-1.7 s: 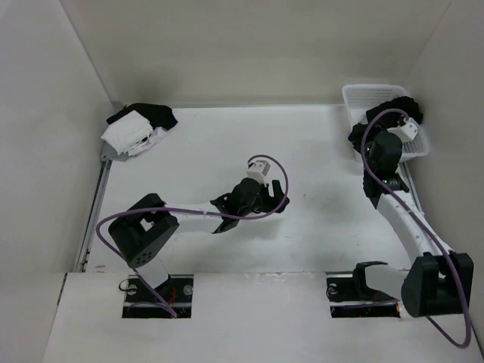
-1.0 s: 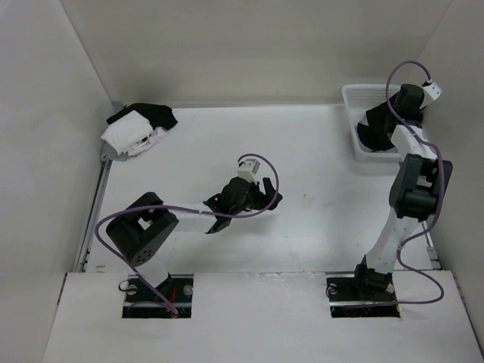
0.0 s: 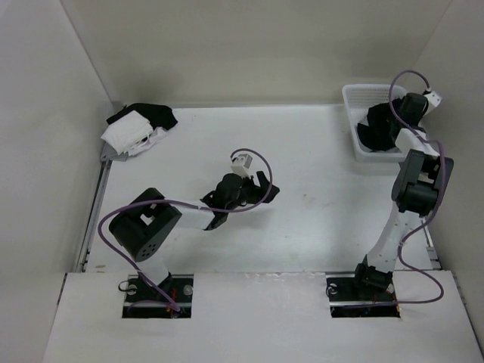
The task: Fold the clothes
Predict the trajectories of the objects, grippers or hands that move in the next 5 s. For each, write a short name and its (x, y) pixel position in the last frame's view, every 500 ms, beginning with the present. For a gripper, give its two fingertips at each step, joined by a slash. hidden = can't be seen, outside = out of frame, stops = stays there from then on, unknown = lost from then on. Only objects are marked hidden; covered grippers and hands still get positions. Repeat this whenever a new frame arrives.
black tank top: (386, 124) (345, 137) (304, 149) (264, 162) (257, 167) (253, 169) (253, 169) (253, 169) (253, 169) (255, 173) (257, 178)
robot's left gripper: (262, 188)/(279, 189) (255, 184)/(271, 183) (209, 156)/(223, 149) (207, 165)/(222, 157) (190, 160)/(204, 150) (184, 192)/(197, 181) (196, 202)/(205, 194) (206, 204)/(210, 201) (206, 204)/(208, 203) (203, 201)/(205, 199) (202, 200)/(204, 198)
robot's right gripper: (398, 117)/(398, 117) (395, 49)/(395, 49) (325, 80)/(325, 80) (275, 111)/(275, 111) (228, 158)/(230, 157) (244, 183)/(244, 183) (243, 160)/(254, 159) (261, 142)/(271, 143) (257, 142)/(265, 142) (261, 144)/(264, 144) (270, 149)/(270, 149)

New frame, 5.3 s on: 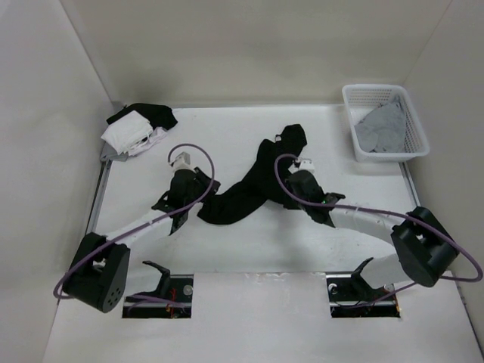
black tank top: (259, 180) (262, 185) (265, 189) (252, 174) (248, 169) (248, 169) (248, 169) (247, 173) stops
robot's left gripper: (216, 185)/(219, 183) (256, 168)/(273, 167) (268, 175)/(270, 175) (212, 128)/(214, 127) (207, 159)/(217, 155) (200, 177)/(212, 170) (207, 175)/(210, 174) (205, 195)/(209, 194) (183, 223)/(194, 214) (194, 219)/(198, 205) (207, 214)/(211, 198)
robot's right gripper: (283, 197)/(283, 197) (296, 220)/(296, 220) (304, 226)/(304, 226) (304, 221)/(304, 221) (303, 211)/(303, 211) (299, 208)/(299, 208) (298, 208)/(298, 208) (300, 212)/(300, 212) (303, 211)/(306, 213) (303, 211)/(307, 212) (287, 204)/(294, 205)

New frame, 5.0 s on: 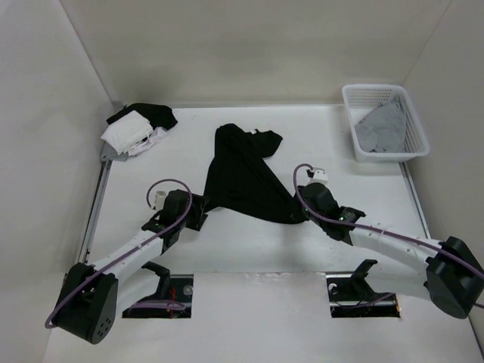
black tank top: (247, 177) (247, 177) (249, 180) (249, 186) (249, 186) (249, 186) (233, 180) stops
robot's left gripper: (206, 214)/(210, 198) (210, 208)/(212, 201) (214, 216)/(215, 215) (195, 235)/(205, 225) (191, 223)/(198, 211) (211, 197)/(218, 193) (197, 172)/(200, 170) (160, 192)/(169, 183) (162, 206)/(168, 199) (168, 206)/(171, 202) (169, 203)/(170, 201)
robot's right gripper: (287, 206)/(289, 206) (295, 202)/(306, 205) (300, 206)/(300, 206) (304, 204)/(307, 206) (283, 201)/(284, 201) (293, 196)/(304, 198) (293, 205)/(302, 208) (288, 206)/(290, 206) (286, 206)/(289, 207) (285, 208)/(288, 208) (284, 209)/(293, 212)

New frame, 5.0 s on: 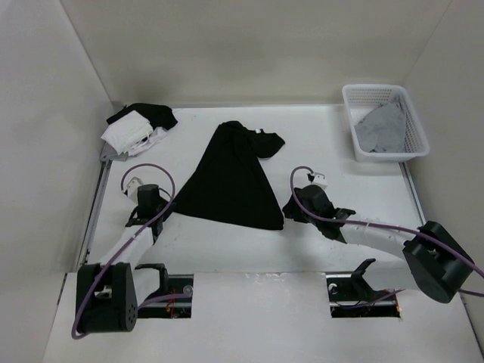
black tank top: (231, 179) (231, 179) (234, 176) (239, 158) (253, 156) (250, 111) (241, 88) (236, 140) (234, 174) (235, 173) (238, 155)
robot's left gripper: (169, 205)/(170, 203) (170, 202)/(172, 201) (171, 186)/(172, 185) (116, 102)/(118, 101) (124, 68)/(126, 67) (161, 77)/(162, 76) (136, 49)/(138, 47) (157, 162)/(159, 160) (161, 206)/(162, 204) (170, 152)/(171, 151) (178, 113)/(180, 111)
robot's right gripper: (283, 208)/(292, 210) (279, 221)/(286, 223) (288, 208)/(288, 208) (361, 115)/(361, 115) (360, 52)/(360, 52) (319, 47)/(319, 47) (339, 26)/(339, 26) (305, 161)/(305, 161) (296, 225)/(296, 225) (297, 162)/(297, 162) (294, 110)/(294, 110)

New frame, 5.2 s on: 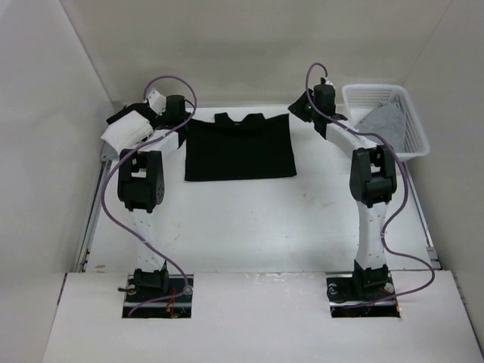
black tank top: (239, 148) (239, 149) (239, 149) (239, 149) (239, 149) (239, 149) (237, 158) (232, 190) (235, 211) (240, 197) (244, 183)
robot's left gripper: (178, 116)/(181, 112) (186, 142)/(194, 135) (179, 186)/(187, 176) (185, 184)/(189, 179) (185, 181)/(188, 176) (186, 179)/(187, 177) (173, 150)/(174, 148) (131, 153)/(132, 152) (172, 165)/(173, 164) (179, 140)/(180, 138) (181, 161)/(182, 160)
robot's right gripper: (290, 108)/(293, 110) (291, 137)/(291, 137) (295, 166)/(302, 171) (293, 175)/(299, 179) (294, 173)/(296, 175) (294, 173)/(294, 173) (302, 157)/(302, 157) (337, 160)/(337, 160) (299, 160)/(299, 160) (300, 131)/(300, 131) (307, 157)/(307, 157)

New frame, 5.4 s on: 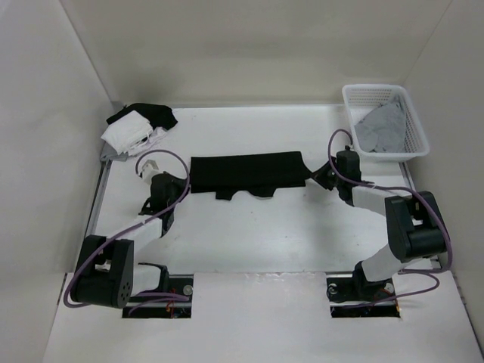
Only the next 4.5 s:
black tank top: (248, 172) (249, 179) (250, 180) (238, 184) (234, 185) (239, 185) (250, 186) (258, 186) (239, 182) (234, 185)
robot's left gripper: (186, 181)/(187, 180) (182, 195)/(185, 191) (238, 174)/(243, 172) (202, 190)/(206, 186) (208, 187)/(213, 183) (209, 181)/(213, 178) (211, 179)/(216, 176) (210, 175)/(216, 170) (193, 180)/(199, 174) (185, 185)/(192, 178)
robot's right gripper: (311, 174)/(311, 174) (308, 182)/(313, 186) (302, 174)/(307, 179) (293, 179)/(299, 185) (282, 182)/(286, 187) (277, 180)/(281, 184) (287, 183)/(287, 183) (292, 170)/(292, 170) (230, 163)/(230, 163) (206, 180)/(216, 180)

